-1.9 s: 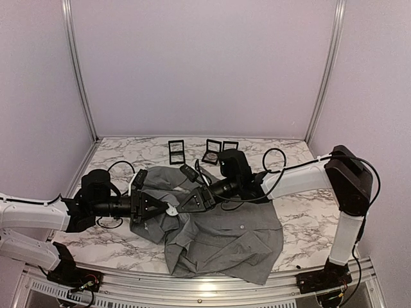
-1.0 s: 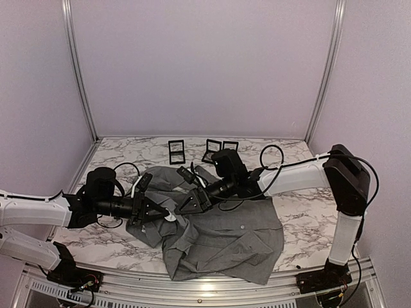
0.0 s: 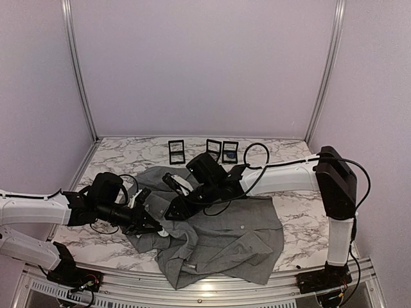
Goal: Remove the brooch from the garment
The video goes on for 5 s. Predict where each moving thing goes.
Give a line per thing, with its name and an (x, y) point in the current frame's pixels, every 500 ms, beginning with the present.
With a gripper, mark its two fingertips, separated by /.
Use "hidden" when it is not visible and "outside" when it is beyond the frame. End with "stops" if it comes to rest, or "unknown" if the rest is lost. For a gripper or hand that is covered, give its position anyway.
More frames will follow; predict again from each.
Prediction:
round white brooch: (162, 231) (161, 230) (160, 229) (159, 225) (157, 211) (158, 201) (160, 192) stops
robot's left gripper: (161, 229)/(161, 229) (160, 228)/(160, 228) (159, 228)/(160, 228) (159, 224)/(159, 224) (154, 210)/(154, 210) (156, 202)/(156, 202) (158, 193)/(158, 193) stops
robot's right gripper: (166, 218)/(172, 215) (168, 221)/(171, 220) (167, 222)/(172, 220) (169, 221)/(169, 221) (165, 214)/(165, 214) (166, 207)/(166, 207) (170, 197)/(175, 197) (167, 188)/(174, 190) (165, 191)/(172, 192) (163, 190)/(169, 192) (164, 189)/(166, 190)

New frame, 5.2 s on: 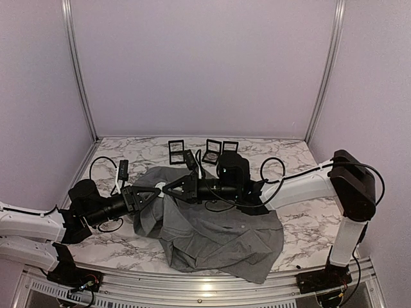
robot's right gripper: (164, 189)/(165, 190) (164, 191)/(165, 191) (165, 192)/(167, 193) (166, 194)/(170, 197) (168, 192)/(169, 194) (167, 192)/(168, 193) (169, 193)/(170, 194) (170, 193)/(174, 197) (170, 194)/(174, 198) (166, 194)/(169, 199) (166, 195)/(168, 199)

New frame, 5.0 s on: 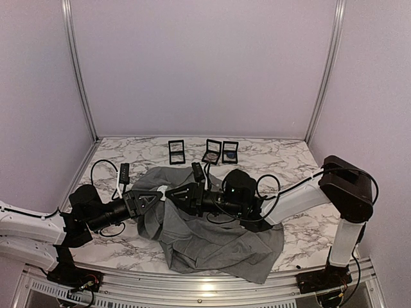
robot's right gripper: (166, 195)/(168, 199) (166, 195)/(167, 197) (166, 195)/(167, 197) (166, 198)/(167, 200) (166, 199)/(167, 202) (166, 196)/(167, 199) (166, 196)/(166, 197) (164, 198)/(165, 199) (165, 203)/(167, 204) (171, 201)/(172, 203) (171, 196)/(172, 199)

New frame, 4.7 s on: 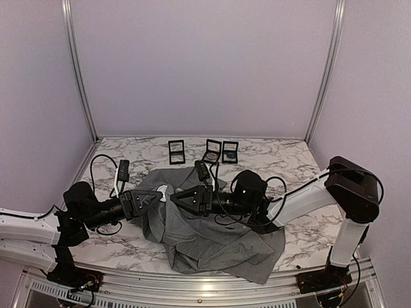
round white brooch: (162, 193) (163, 194) (164, 197) (166, 202) (167, 206) (166, 206) (164, 205) (156, 201) (153, 197) stops
robot's left gripper: (162, 195)/(162, 195) (163, 196)/(163, 196) (162, 199)/(163, 198) (159, 200)/(159, 200) (158, 209)/(159, 208) (161, 209)/(162, 209) (163, 210)/(163, 210) (156, 205)/(156, 205) (154, 202)/(154, 202) stops
robot's right gripper: (171, 197)/(172, 200) (171, 195)/(171, 197) (171, 196)/(171, 197) (173, 202)/(173, 202) (175, 205)/(175, 205) (173, 205)/(173, 205) (171, 205)/(171, 205) (167, 201)/(171, 202) (159, 195)/(164, 200) (159, 194)/(162, 198) (159, 194)/(161, 197)

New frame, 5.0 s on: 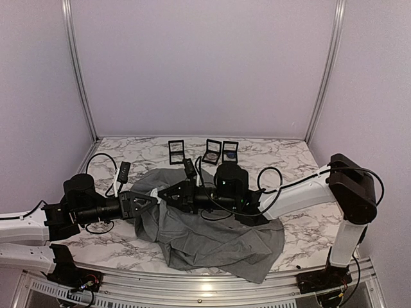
round white brooch: (155, 196) (155, 196) (155, 198) (155, 199) (156, 198) (158, 194) (168, 191) (170, 193) (170, 196) (172, 201) (173, 204)
robot's left gripper: (157, 201)/(157, 201) (157, 202)/(157, 202) (157, 203)/(157, 203) (156, 203)/(156, 203) (156, 203)/(156, 203) (158, 198)/(158, 198) (168, 195)/(168, 195) (170, 197)/(170, 197) (168, 200)/(168, 200) (170, 204)/(170, 204) (170, 208)/(170, 208)
robot's right gripper: (159, 194)/(161, 197) (158, 196)/(160, 198) (159, 198)/(161, 200) (159, 200)/(161, 202) (160, 205)/(163, 206) (169, 201)/(175, 201) (175, 201)/(182, 197) (176, 205)/(181, 202) (179, 204)/(179, 204) (182, 203)/(182, 203) (183, 202)/(183, 202)

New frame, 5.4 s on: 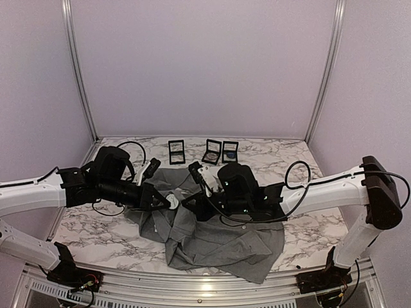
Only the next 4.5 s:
round white brooch: (172, 201) (171, 191) (180, 183) (185, 177) (194, 176) (200, 175) (203, 176) stops
robot's left gripper: (169, 206)/(169, 206) (168, 196)/(168, 196) (176, 189)/(176, 189) (182, 181)/(182, 181) (189, 180)/(190, 180) (198, 182)/(198, 182) (200, 180)/(200, 180) (202, 182)/(202, 182) stops
robot's right gripper: (183, 203)/(183, 203) (186, 214)/(192, 211) (193, 196)/(207, 192) (216, 169)/(230, 170) (215, 172)/(224, 170) (206, 176)/(210, 173) (204, 179)/(206, 177) stops

